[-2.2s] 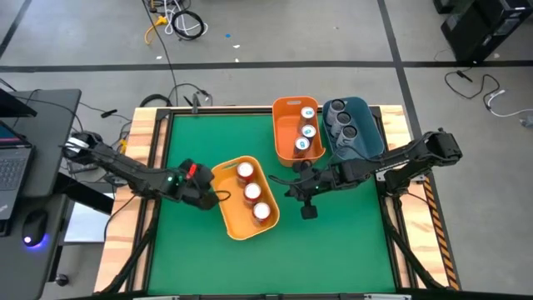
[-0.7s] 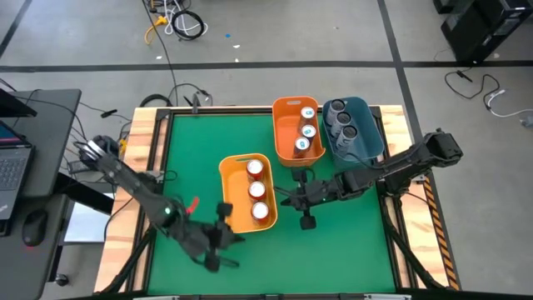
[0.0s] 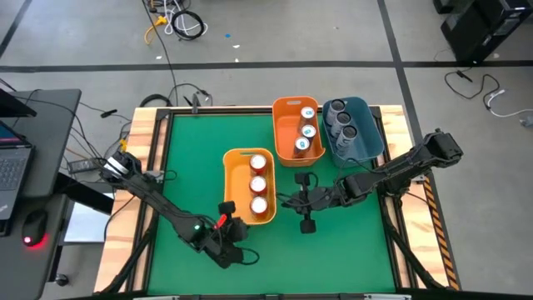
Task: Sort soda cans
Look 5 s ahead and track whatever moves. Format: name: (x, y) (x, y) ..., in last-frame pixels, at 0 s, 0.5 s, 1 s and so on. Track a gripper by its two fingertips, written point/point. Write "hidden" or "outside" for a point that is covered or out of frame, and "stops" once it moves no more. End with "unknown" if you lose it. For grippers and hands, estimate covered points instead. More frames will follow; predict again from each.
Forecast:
yellow bin with red cans: (249, 187) (255, 169) (255, 151) (255, 133) (255, 129) stops
robot's left gripper: (250, 227)/(250, 227) (257, 206)/(257, 206) (252, 185)/(252, 185) (253, 167)/(253, 167) (255, 158)/(255, 158) stops
robot's right gripper: (282, 206)/(282, 206) (282, 201)/(282, 201) (283, 198)/(283, 198) (287, 175)/(287, 175) (290, 159)/(290, 159) (328, 168)/(328, 168) (342, 164)/(342, 164) (334, 156)/(334, 156) (354, 164)/(354, 164) stops

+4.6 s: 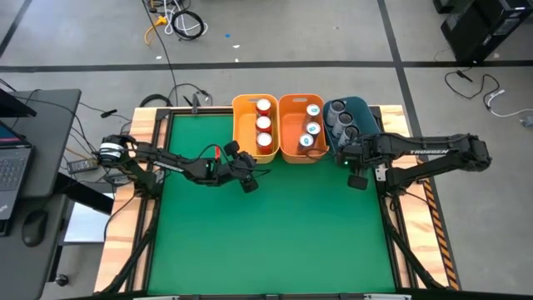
robot's left gripper: (257, 160)/(257, 160) (257, 160)/(257, 160) (257, 160)/(257, 160) (257, 160)/(257, 160) (257, 160)/(257, 160) (257, 160)/(257, 160) (257, 160)/(257, 160) (259, 158)/(259, 158) (261, 156)/(261, 156) (262, 158)/(262, 158) (260, 170)/(260, 170)
robot's right gripper: (353, 168)/(354, 161) (350, 164)/(350, 162) (353, 170)/(355, 163) (343, 164)/(343, 164) (338, 157)/(338, 157) (338, 157)/(338, 157) (338, 155)/(338, 152) (338, 155)/(338, 146) (336, 151)/(338, 137) (332, 158)/(334, 148) (316, 167)/(316, 167)

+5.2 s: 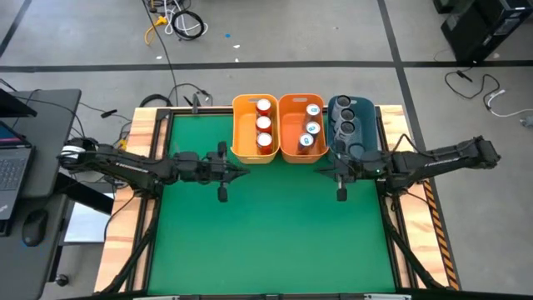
robot's left gripper: (252, 171)/(252, 171) (239, 171)/(239, 172) (221, 171)/(221, 171) (216, 177)/(216, 177) (207, 171)/(207, 171) (208, 170)/(208, 170) (208, 160)/(208, 160) stops
robot's right gripper: (313, 170)/(313, 170) (327, 173)/(327, 173) (335, 174)/(335, 174) (333, 172)/(333, 172) (333, 164)/(333, 164) (333, 159)/(333, 159) (335, 152)/(335, 152) stops

